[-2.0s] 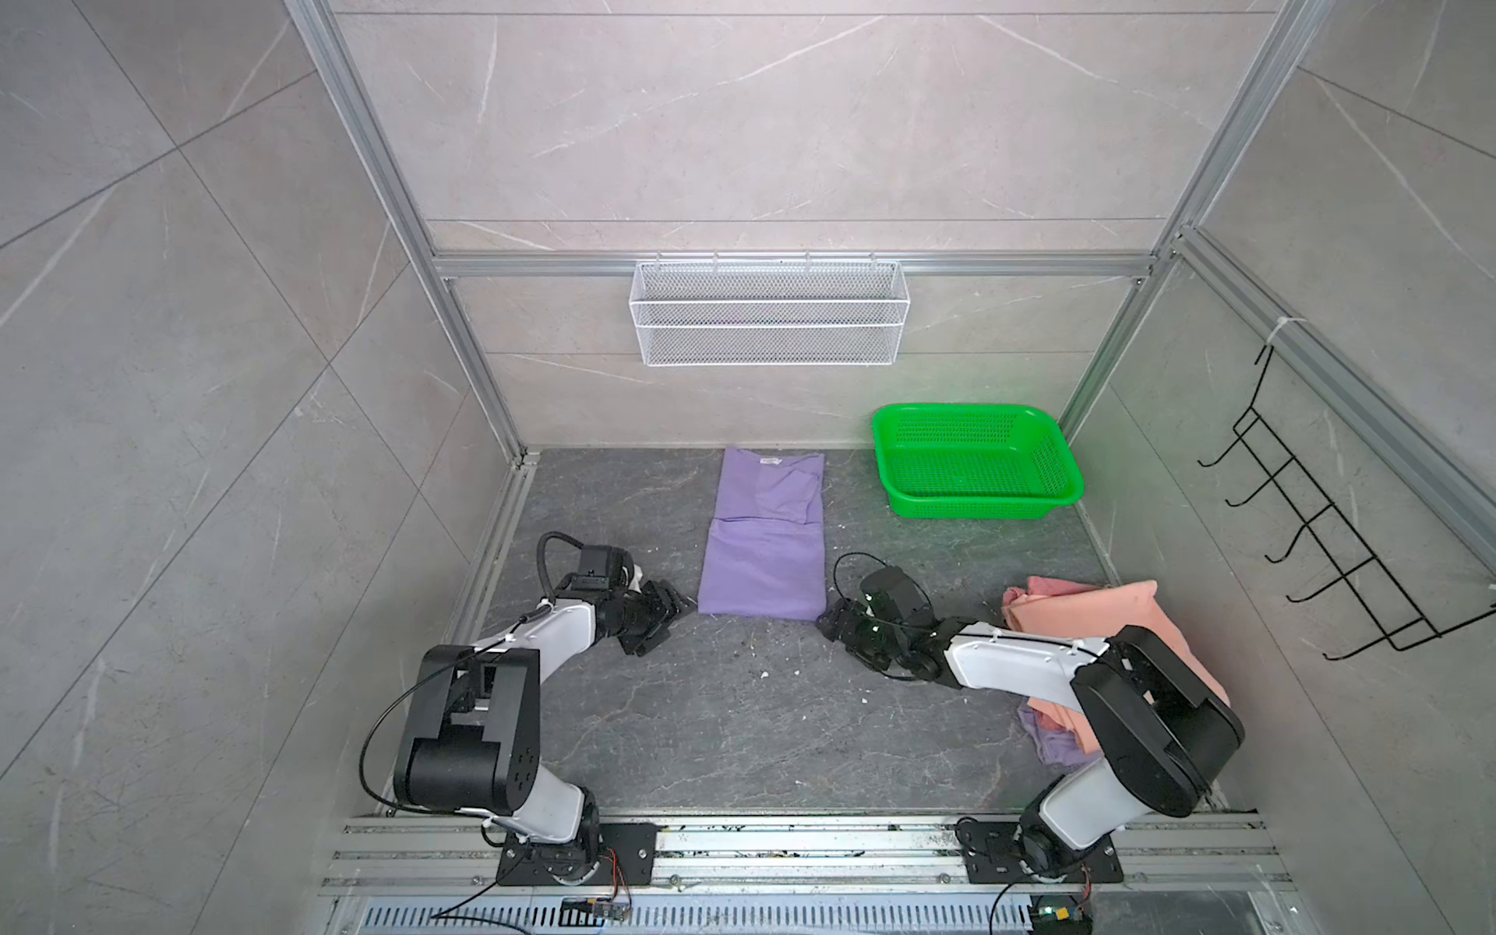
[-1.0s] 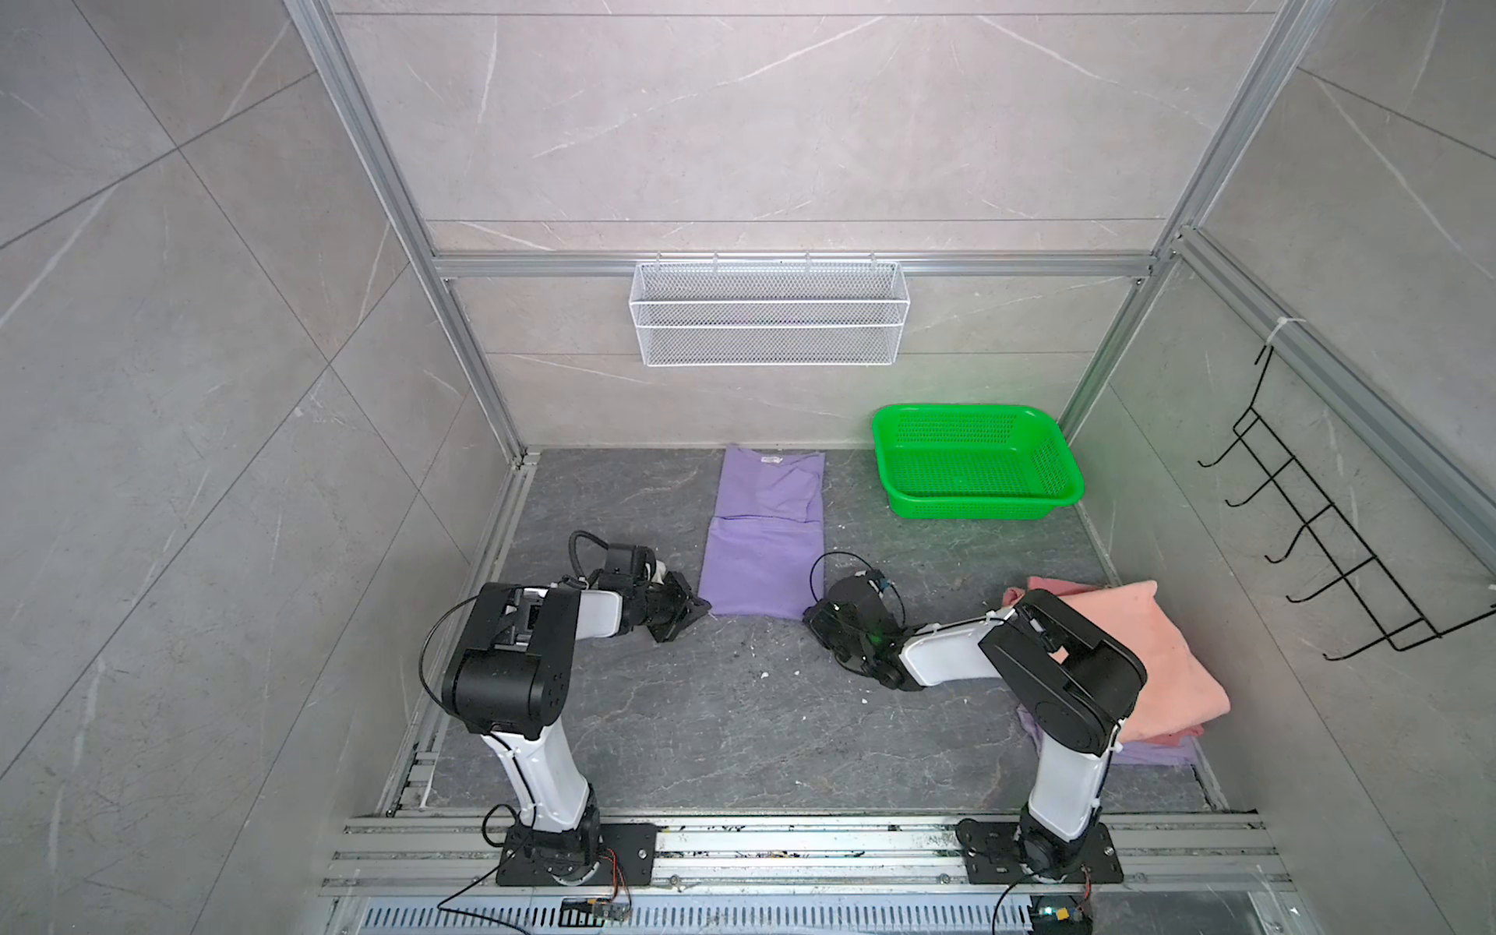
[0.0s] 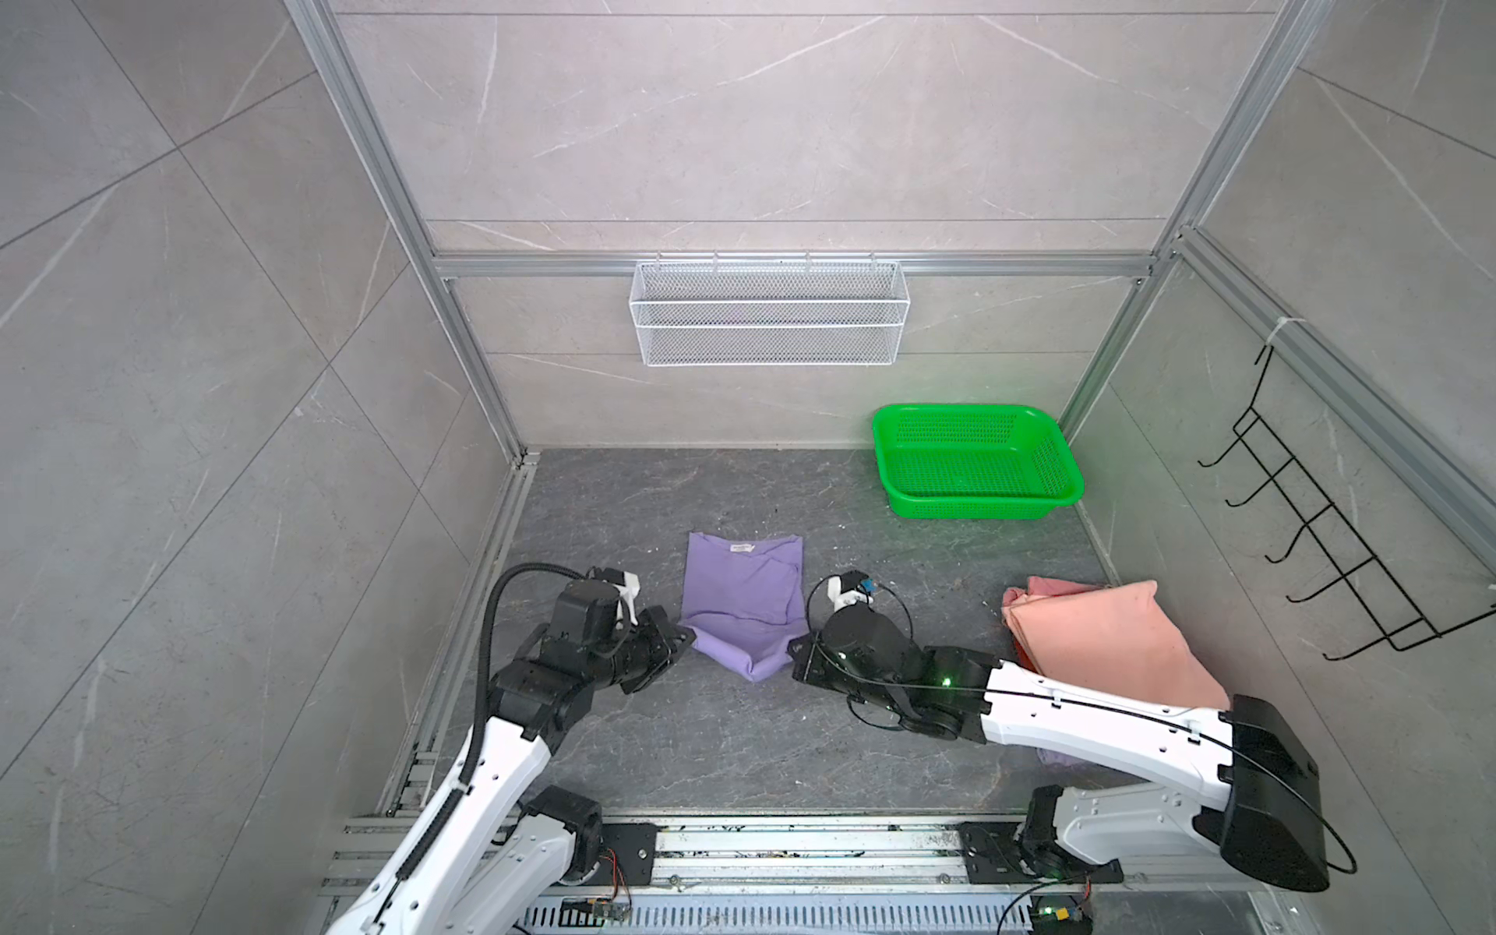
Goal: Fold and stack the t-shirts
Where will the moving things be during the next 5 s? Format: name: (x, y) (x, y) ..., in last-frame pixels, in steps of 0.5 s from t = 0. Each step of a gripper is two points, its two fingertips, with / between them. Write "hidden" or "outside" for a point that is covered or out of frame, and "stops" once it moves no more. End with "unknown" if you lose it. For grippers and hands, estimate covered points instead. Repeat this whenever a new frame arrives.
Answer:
purple t-shirt: (743, 603) (741, 596) (737, 577) (736, 573) (738, 578) (752, 589) (783, 602) (780, 601) (786, 601) (793, 601) (804, 617)
robot's left gripper: (694, 633)/(694, 633) (698, 549)/(698, 549) (692, 512)/(703, 498) (682, 515)/(697, 499) (709, 589)/(725, 572) (747, 619)/(764, 604) (737, 622)/(759, 609) (737, 675)/(771, 650) (765, 651)/(771, 645) (784, 630)/(785, 629) (770, 665)/(785, 655)
robot's right gripper: (790, 647)/(792, 647) (782, 559)/(783, 560) (768, 513)/(786, 528) (768, 521)/(789, 535) (734, 568)/(756, 578) (779, 581)/(804, 587) (823, 547)/(853, 560) (830, 614)/(858, 642) (801, 627)/(828, 660) (784, 608)/(802, 643) (796, 633)/(798, 637)

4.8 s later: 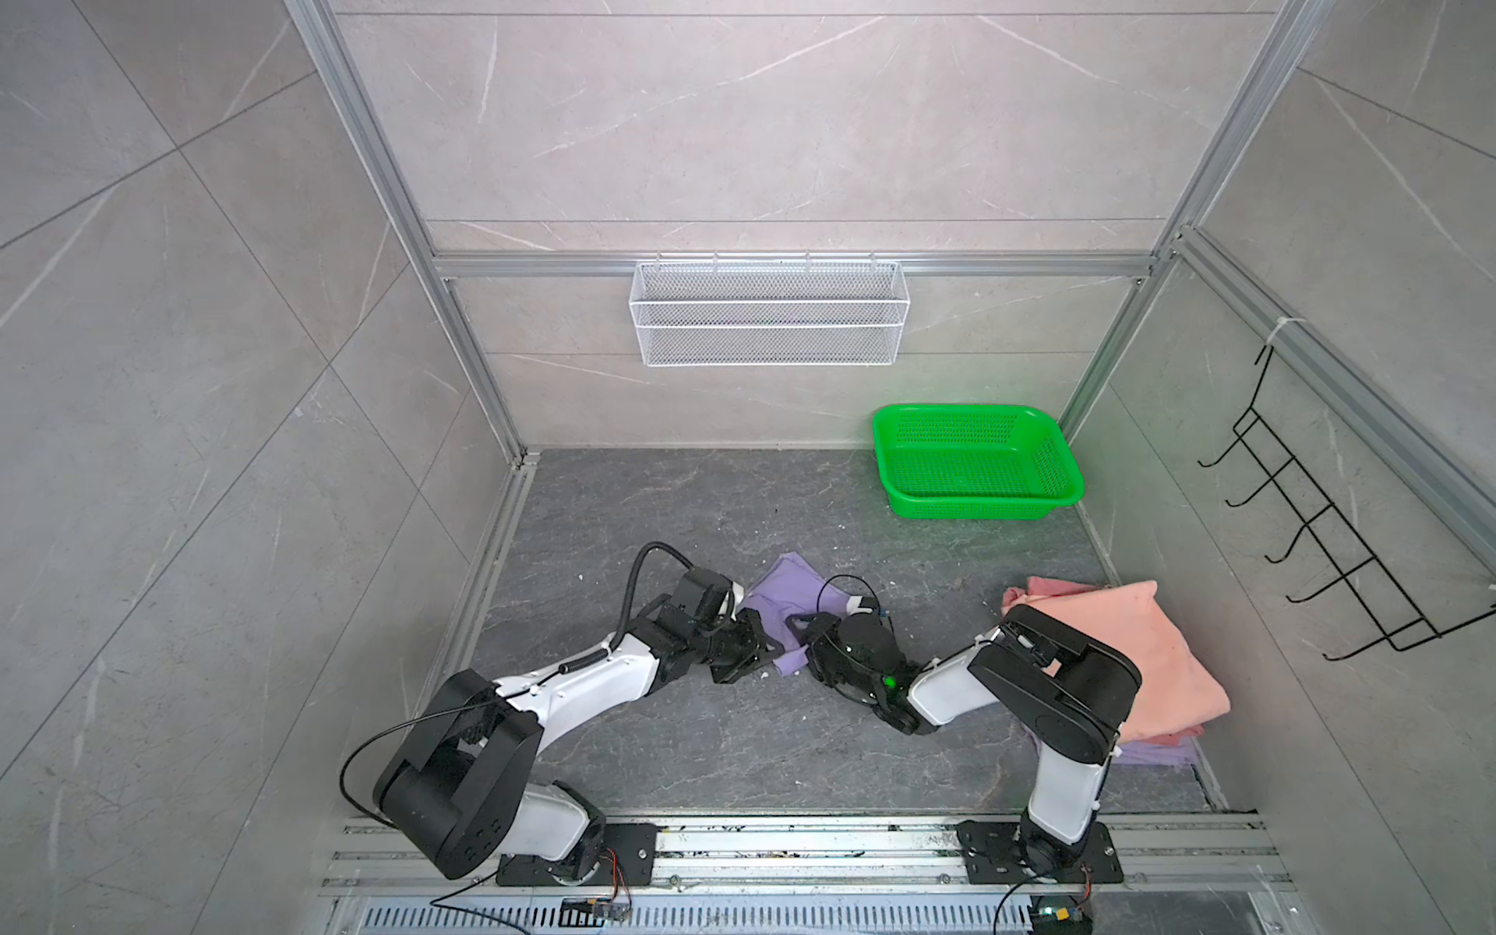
purple t-shirt: (795, 610) (818, 626) (933, 570) (1027, 544) (1062, 576) (1073, 610) (1085, 627) (1089, 633) (1089, 637) stops
robot's left gripper: (788, 648)/(789, 647) (737, 655)/(767, 640) (737, 651)/(768, 637) (745, 657)/(777, 643) (760, 650)/(790, 636) (760, 643)/(791, 630) (760, 639)/(791, 627) (752, 631)/(784, 620) (719, 613)/(754, 602) (599, 579)/(656, 557) (527, 619)/(584, 595)
robot's right gripper: (788, 620)/(797, 639) (838, 631)/(842, 635) (954, 553)/(959, 557) (1040, 512)/(1045, 516) (1085, 542)/(1091, 546) (1088, 624)/(1102, 635) (1138, 634)/(1183, 679) (1106, 585)/(1135, 621) (1103, 642)/(1127, 677) (1100, 558)/(1127, 600) (965, 524)/(1019, 539)

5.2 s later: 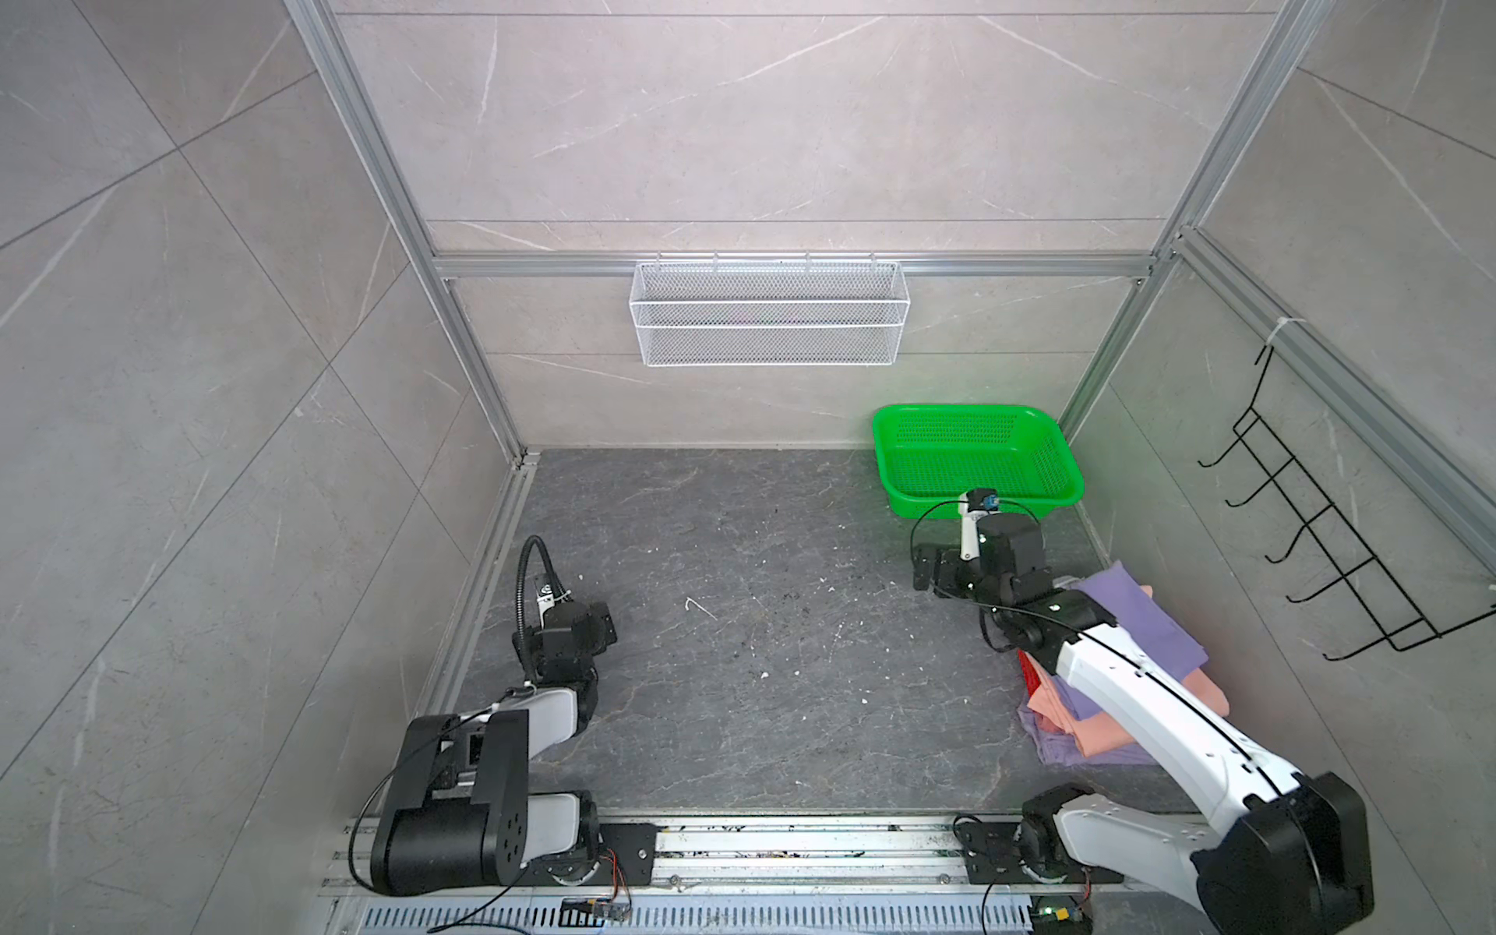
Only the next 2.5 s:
robot's left gripper: (535, 626)/(590, 605) (553, 598)/(608, 584) stops
robot's right gripper: (914, 550)/(973, 552) (927, 560)/(988, 559) (948, 575)/(1007, 578) stops

